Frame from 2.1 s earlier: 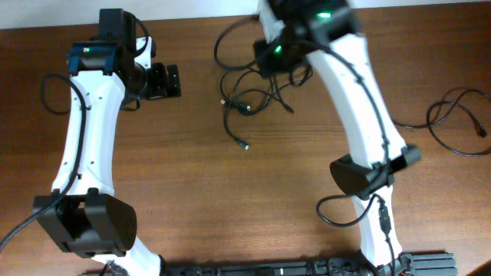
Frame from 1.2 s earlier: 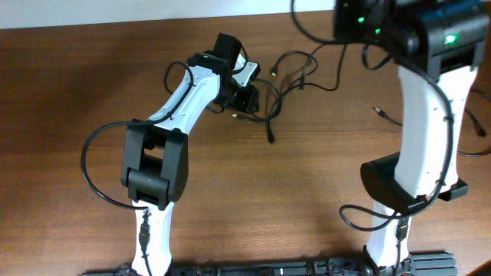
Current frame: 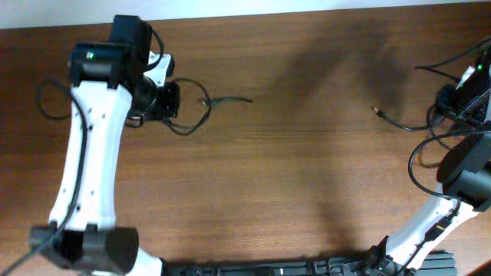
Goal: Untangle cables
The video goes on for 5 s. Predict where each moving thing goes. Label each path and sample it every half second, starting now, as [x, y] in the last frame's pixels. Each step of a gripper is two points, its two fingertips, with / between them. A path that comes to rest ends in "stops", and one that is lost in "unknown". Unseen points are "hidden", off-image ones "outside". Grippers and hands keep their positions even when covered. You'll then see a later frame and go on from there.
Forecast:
short black cable: [199, 108] [221, 114] [275, 138] [288, 155] [288, 158] [356, 149] [442, 137] [442, 138] [420, 142] [417, 125] [417, 125]
long black cable: [451, 125] [440, 126] [442, 123] stops
robot's left gripper: [171, 116]/[171, 116] [184, 144]/[184, 144] [241, 131]/[258, 140] [189, 120]/[200, 122] [187, 119]/[198, 120] [189, 119]/[201, 120] [189, 118]/[201, 120] [189, 118]/[202, 119] [185, 113]/[207, 115] [167, 112]/[205, 113] [144, 132]/[187, 134]
robot's right gripper: [433, 125]/[445, 132] [399, 136]/[425, 152] [321, 119]/[352, 125] [282, 135]/[316, 138] [294, 143]/[313, 149] [314, 116]/[314, 116] outside [453, 109]/[480, 133] [387, 105]/[417, 123] [314, 128]/[347, 122] [351, 138]/[393, 134]

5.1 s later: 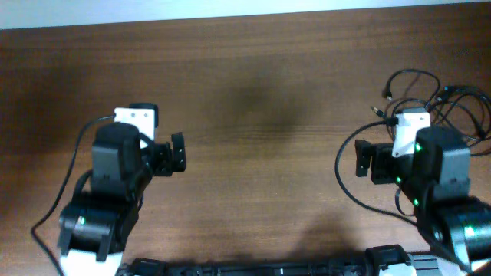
robot's left gripper: [134, 134]/[180, 135] [128, 135]/[174, 134] [128, 135]/[174, 135] [128, 135]/[174, 135] [128, 135]/[174, 135] [128, 135]/[174, 135] [128, 139]/[174, 138] [133, 148]/[177, 148] [135, 161]/[176, 159] [142, 160]/[183, 163] [142, 160]/[183, 163]
robot's right gripper: [358, 142]/[404, 139] [350, 142]/[393, 139] [361, 152]/[408, 149] [358, 143]/[403, 139] [353, 149]/[395, 148] [350, 150]/[391, 147] stops

